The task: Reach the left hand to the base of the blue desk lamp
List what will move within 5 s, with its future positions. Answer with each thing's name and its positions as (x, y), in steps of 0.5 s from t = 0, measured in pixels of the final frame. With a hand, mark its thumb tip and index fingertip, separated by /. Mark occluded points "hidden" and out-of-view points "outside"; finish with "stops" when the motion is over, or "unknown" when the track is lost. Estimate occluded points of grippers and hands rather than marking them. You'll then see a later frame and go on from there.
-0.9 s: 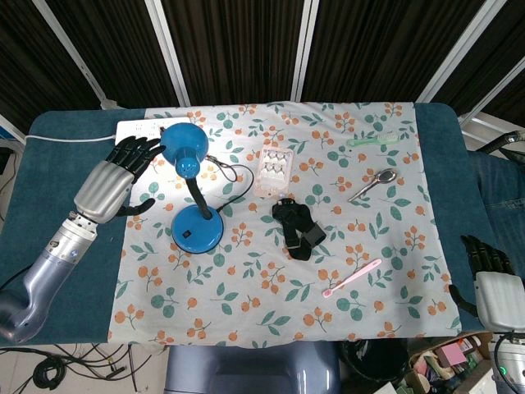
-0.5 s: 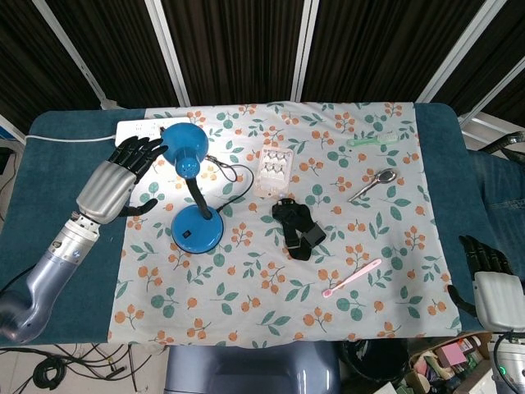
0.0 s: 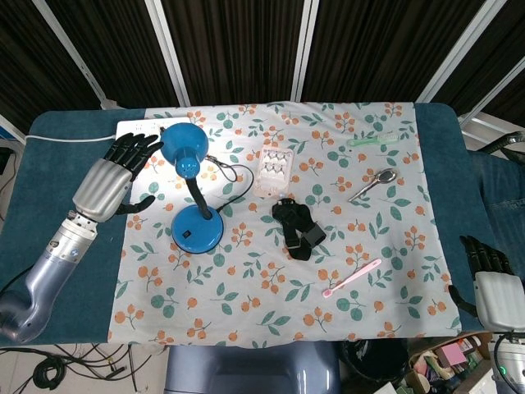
left hand: (153, 197)/(163, 144) (135, 226)/(146, 178) (120, 250)/(136, 212) (129, 256)/(145, 229) (149, 254)/(165, 231) (161, 253)/(178, 233) (168, 252)/(186, 236) (172, 253)/(186, 236) (173, 254)/(186, 236) (173, 253)/(187, 236) (169, 249)/(186, 229)

